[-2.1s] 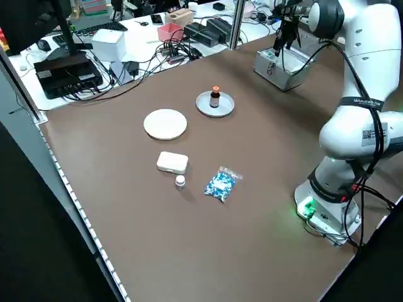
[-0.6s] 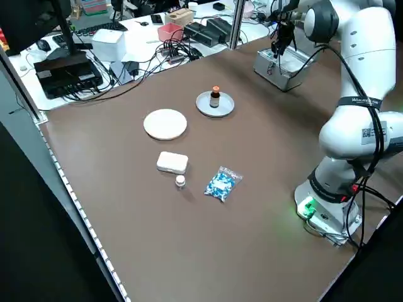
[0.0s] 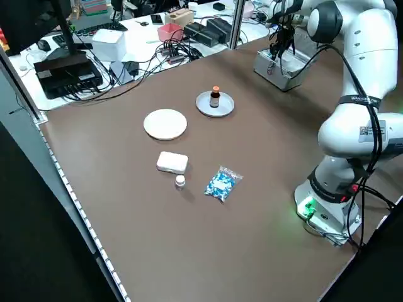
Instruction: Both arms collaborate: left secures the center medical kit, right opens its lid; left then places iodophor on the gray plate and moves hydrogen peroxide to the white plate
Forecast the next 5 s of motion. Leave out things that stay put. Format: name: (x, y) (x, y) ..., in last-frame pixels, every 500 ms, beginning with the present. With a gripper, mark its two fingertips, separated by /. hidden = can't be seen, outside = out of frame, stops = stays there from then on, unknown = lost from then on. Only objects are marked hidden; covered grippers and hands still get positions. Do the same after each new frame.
small clear bottle with white cap and teal label: (271, 57) (271, 57) (271, 57) (271, 57) (270, 56) (269, 54) (269, 49) (271, 35) (258, 37) (244, 38) (234, 39)
black robot gripper: (273, 60)/(275, 53) (273, 61)/(275, 54) (273, 62)/(274, 55) (273, 62)/(274, 56) (273, 61)/(274, 54) (273, 60)/(273, 52) (274, 55)/(273, 46) (274, 42)/(273, 33) (262, 40)/(260, 32) (250, 38)/(246, 30) (235, 39)/(230, 31)

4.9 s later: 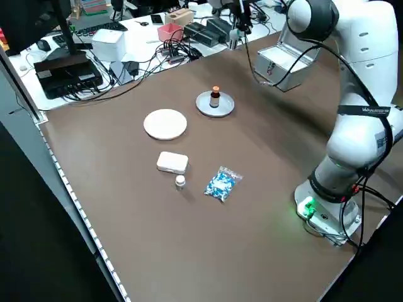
small clear bottle with white cap and teal label: (234, 39) hidden hidden hidden hidden hidden hidden hidden hidden (160, 122) (160, 122)
black robot gripper: (241, 37)/(236, 30) (217, 44)/(212, 36) (192, 51)/(187, 43) (174, 61)/(170, 53) (170, 78)/(166, 70) (166, 95)/(162, 86) (163, 108)/(160, 99) (162, 114)/(159, 106) (162, 121)/(158, 113) (161, 125)/(158, 116) (161, 127)/(157, 116)

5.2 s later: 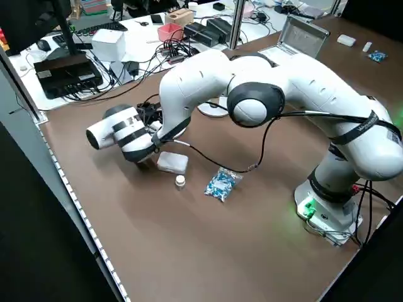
small clear bottle with white cap and teal label: (159, 123) (164, 118) (167, 115) stops
black robot gripper: (161, 127)/(157, 116) (166, 96)/(160, 85) (177, 69)/(171, 59) (200, 50)/(195, 41) (214, 34)/(214, 26) (206, 25)/(219, 18) (212, 12)/(221, 8) (216, 6)/(222, 3) outside outside outside

